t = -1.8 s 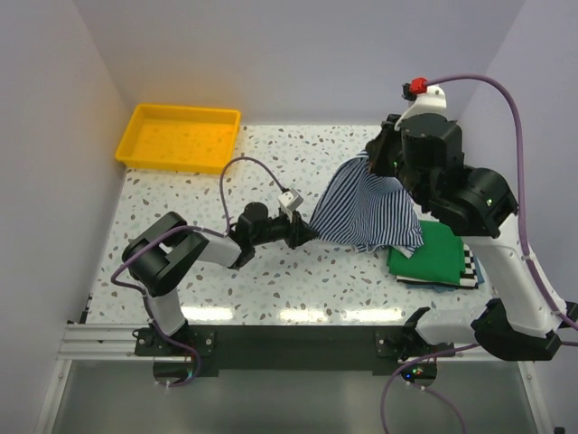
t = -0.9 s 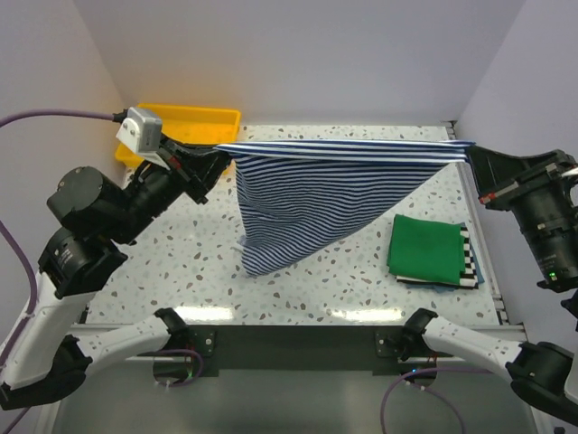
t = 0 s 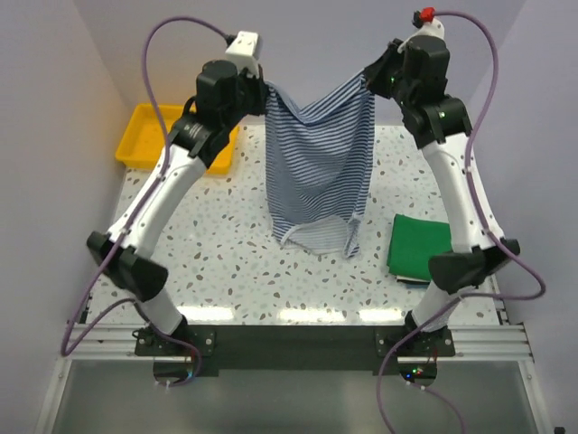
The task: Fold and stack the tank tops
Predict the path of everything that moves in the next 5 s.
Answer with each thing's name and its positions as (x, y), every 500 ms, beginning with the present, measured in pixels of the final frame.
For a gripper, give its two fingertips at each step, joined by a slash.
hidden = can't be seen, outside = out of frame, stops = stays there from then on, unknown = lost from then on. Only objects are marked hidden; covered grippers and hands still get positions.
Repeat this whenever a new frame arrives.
blue and white striped tank top: (319, 170) (303, 156) (295, 162) (298, 200) (300, 224) (300, 229) (299, 238) (297, 239) (297, 239) (297, 239) (294, 242)
robot's left gripper: (268, 87)/(268, 87) (228, 41)/(228, 41) (244, 257)/(246, 257) (240, 241)/(254, 240) (246, 233)/(256, 230) (242, 247)/(249, 244) (237, 263)/(248, 258) (211, 222)/(222, 215) (212, 214)/(221, 208) (216, 212)/(225, 206) (221, 218)/(231, 210)
robot's right gripper: (368, 69)/(368, 69) (394, 48)/(394, 48) (361, 255)/(365, 257) (362, 243)/(377, 249) (348, 266)/(363, 270) (353, 274)/(369, 279) (344, 267)/(361, 270) (252, 304)/(263, 299) (234, 318)/(242, 313) (248, 317)/(248, 317) (255, 306)/(255, 306)

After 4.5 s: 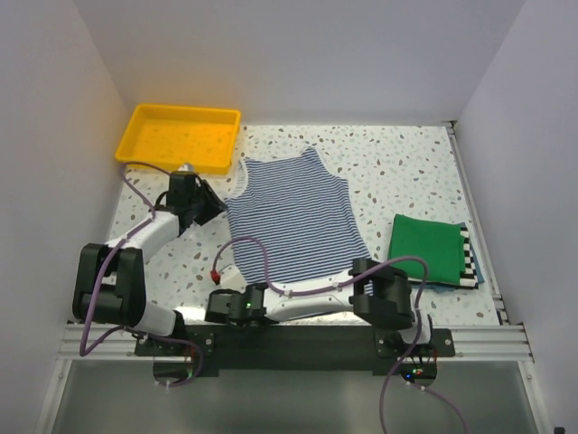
blue and white striped tank top: (297, 239) (293, 242) (289, 245) (286, 248) (294, 245) (299, 248) (301, 248) (301, 247) (300, 245) (290, 230) (283, 218)
robot's left gripper: (217, 213)/(226, 207) (221, 218)/(231, 211) (226, 210)/(226, 210) (209, 210)/(209, 210) (238, 187)/(238, 187) (271, 198)/(271, 198) (271, 199)/(283, 198) (262, 182)/(268, 181) (261, 188)/(264, 188) (259, 151)/(278, 149) (271, 129)/(288, 127)
robot's right gripper: (250, 316)/(250, 316) (255, 307)/(255, 307) (265, 313)/(265, 313) (238, 330)/(238, 330) (265, 311)/(265, 310) (296, 321)/(296, 321) (301, 320)/(307, 319) (295, 301)/(307, 298) (274, 302)/(283, 297) (242, 253)/(253, 251) (314, 167)/(327, 170)

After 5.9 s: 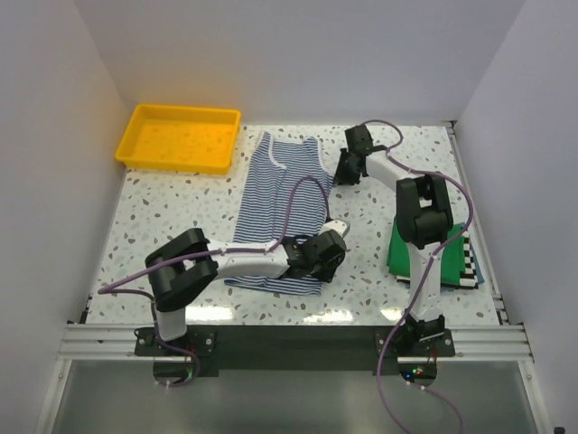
blue and white striped tank top: (283, 218) (283, 217) (284, 224) (284, 229) (284, 229) (287, 229) (288, 231) (282, 235) (277, 237) stops
robot's left gripper: (321, 266)/(333, 272) (321, 281)/(323, 283) (315, 293)/(315, 293) (317, 297)/(317, 297) (316, 298)/(316, 298) (316, 298)/(316, 298) (313, 297)/(313, 297) (284, 292)/(284, 292) (267, 296)/(267, 296) (261, 296)/(261, 296) (258, 287)/(269, 287)
robot's right gripper: (335, 182)/(338, 184) (338, 183)/(338, 183) (343, 184)/(343, 184) (348, 198)/(355, 201) (334, 187)/(342, 189) (339, 195)/(343, 196) (346, 195)/(347, 195) (310, 178)/(311, 178) (297, 186)/(298, 186) (290, 182)/(296, 182) (291, 184)/(302, 184)

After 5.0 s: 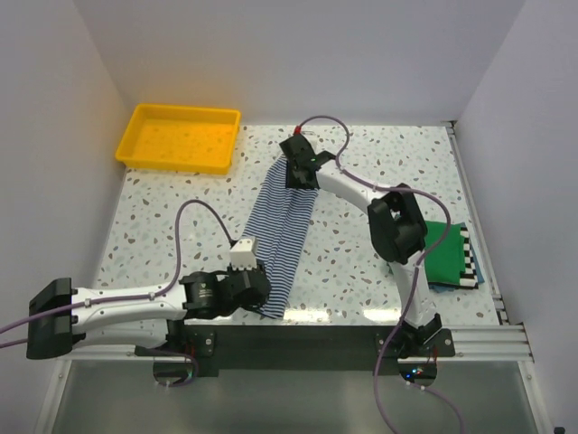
blue and white striped tank top: (277, 238) (277, 238) (286, 228) stops
robot's left gripper: (259, 285)/(270, 285) (252, 273)/(257, 273) (274, 272)/(275, 271) (272, 265)/(283, 264) (277, 268)/(293, 271) (282, 278)/(294, 282) (282, 281)/(283, 282) (282, 283)/(282, 283) (273, 274)/(280, 276) (245, 291)/(259, 291) (253, 290)/(258, 289)
robot's right gripper: (292, 184)/(302, 184) (287, 197)/(288, 197) (286, 187)/(288, 187) (283, 172)/(295, 171) (315, 214)/(324, 214) (322, 256)/(330, 255) (313, 280)/(322, 279) (311, 298)/(321, 297) (308, 300)/(318, 299) (303, 301)/(313, 300) (302, 303)/(313, 302)

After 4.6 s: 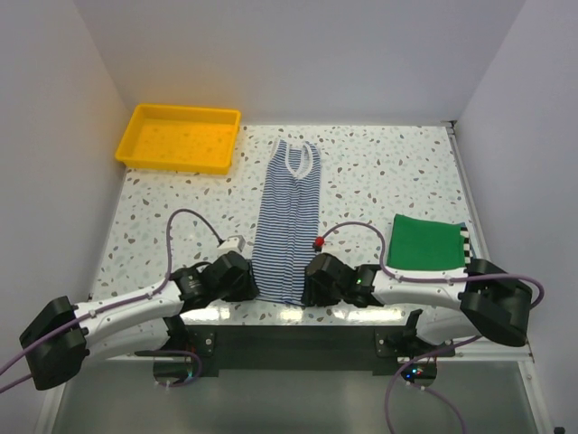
blue and white striped tank top: (288, 224) (287, 226) (283, 248) (282, 243) (282, 227) (281, 211) (281, 211) (282, 214) (287, 233) stops
robot's left gripper: (245, 291)/(258, 290) (256, 291)/(256, 291) (260, 321)/(260, 321) (267, 296)/(267, 296) (255, 241)/(255, 241) (259, 195)/(263, 195) (258, 195)/(269, 192) (266, 246)/(266, 246) (272, 269)/(273, 269) (259, 269)/(275, 266) (252, 279)/(271, 277)
robot's right gripper: (302, 301)/(313, 300) (302, 303)/(312, 302) (313, 325)/(314, 325) (311, 295)/(312, 295) (311, 247)/(311, 246) (306, 198)/(313, 198) (302, 192)/(317, 192) (292, 226)/(304, 224) (301, 244)/(320, 240) (318, 256)/(335, 254) (325, 278)/(338, 277)

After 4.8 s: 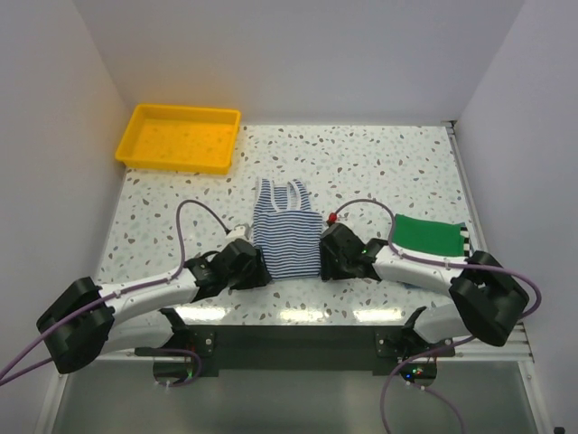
blue and white striped tank top: (287, 233) (287, 233) (288, 233) (289, 239) (293, 256) (289, 246) (288, 240) (288, 240) (291, 242) (298, 248) (307, 256)
robot's left gripper: (252, 280)/(270, 277) (254, 278)/(267, 276) (259, 276)/(262, 276) (262, 278)/(262, 278) (265, 308)/(265, 308) (263, 231)/(263, 231) (254, 219)/(265, 215) (239, 232)/(254, 227) (249, 236)/(255, 233) (266, 248)/(266, 248) (288, 274)/(289, 274)
robot's right gripper: (322, 274)/(335, 273) (324, 275)/(340, 275) (313, 274)/(326, 275) (319, 275)/(319, 275) (323, 300)/(323, 300) (321, 241)/(321, 241) (322, 214)/(339, 215) (315, 237)/(333, 237) (312, 241)/(326, 242) (311, 242)/(327, 243) (309, 212)/(331, 212)

